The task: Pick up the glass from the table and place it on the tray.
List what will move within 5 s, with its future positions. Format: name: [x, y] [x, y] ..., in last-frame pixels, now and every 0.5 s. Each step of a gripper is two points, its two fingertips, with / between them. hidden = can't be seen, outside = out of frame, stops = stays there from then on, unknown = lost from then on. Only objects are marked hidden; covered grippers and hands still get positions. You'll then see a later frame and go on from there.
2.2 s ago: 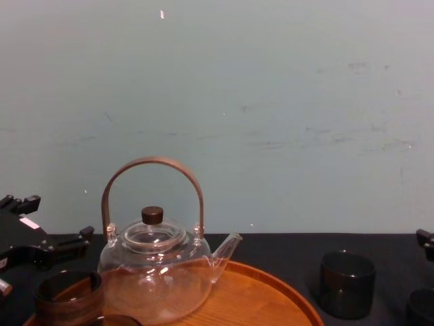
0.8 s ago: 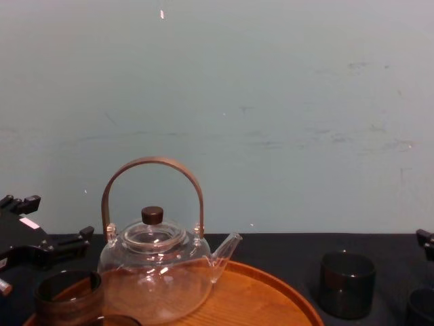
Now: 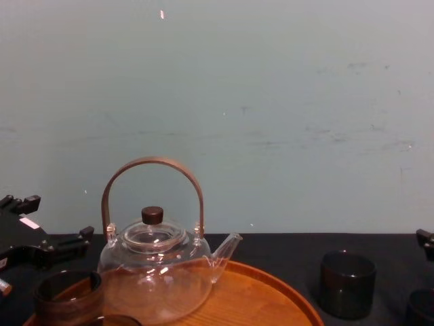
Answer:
right gripper: [419, 236]/[433, 211] [418, 236]/[433, 211] [422, 235]/[433, 211] [431, 242]/[433, 219] outside outside outside outside outside outside outside

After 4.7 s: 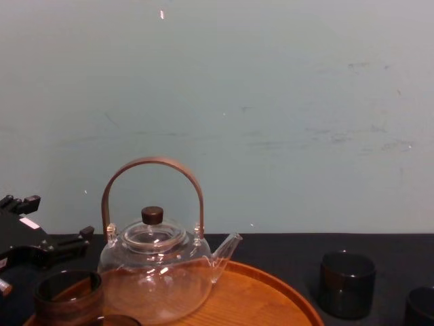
dark tinted glass cup: [428, 314] [428, 313] [424, 313] [423, 312] [414, 304] [406, 296] [366, 289] [298, 294] [243, 314] [227, 322] [226, 323]
right gripper: outside outside outside outside outside [385, 310]/[412, 270] [347, 304]/[374, 263] [279, 316]/[304, 267] [229, 325]/[248, 294] [217, 325]/[235, 318] [216, 325]/[234, 322]

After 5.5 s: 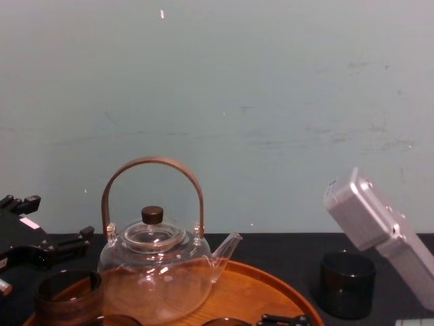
right gripper: [215, 325]/[233, 325] [214, 325]/[236, 325] [218, 325]/[242, 325] [256, 325]/[278, 311] [314, 325]/[334, 286] [335, 318]/[363, 280] [346, 309]/[385, 278] [357, 299]/[407, 276] [339, 297]/[387, 275] [328, 289]/[366, 268] [322, 285]/[361, 264]

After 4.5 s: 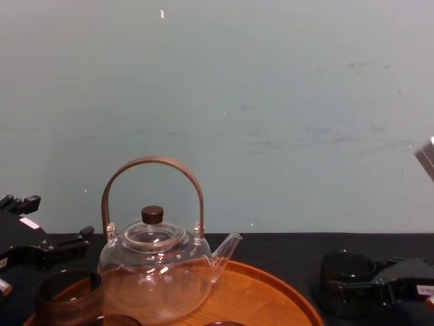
dark tinted glass cup: [347, 285] [347, 285] [347, 284] [348, 267] [349, 250] [330, 239] [285, 248] [272, 273] [263, 295] [263, 304] [264, 306]
right gripper: [328, 289]/[366, 268] [322, 285]/[361, 264] [322, 285]/[359, 264] [323, 268]/[360, 247] [324, 252]/[362, 230] [305, 243]/[341, 218] [262, 253]/[293, 222] [251, 280]/[278, 248] [242, 304]/[269, 270] [241, 314]/[270, 278] [240, 316]/[271, 280]

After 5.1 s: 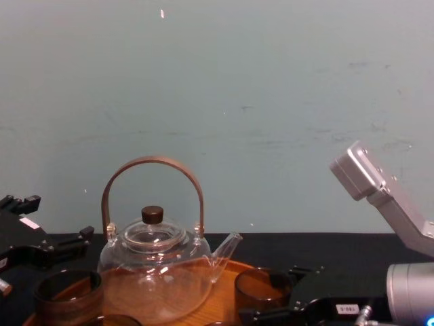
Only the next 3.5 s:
right gripper: [240, 316]/[272, 280] [241, 316]/[273, 280] [258, 310]/[287, 274] [311, 304]/[338, 267] [356, 283]/[386, 251] [365, 276]/[400, 248] [374, 269]/[414, 245] [380, 264]/[425, 243]

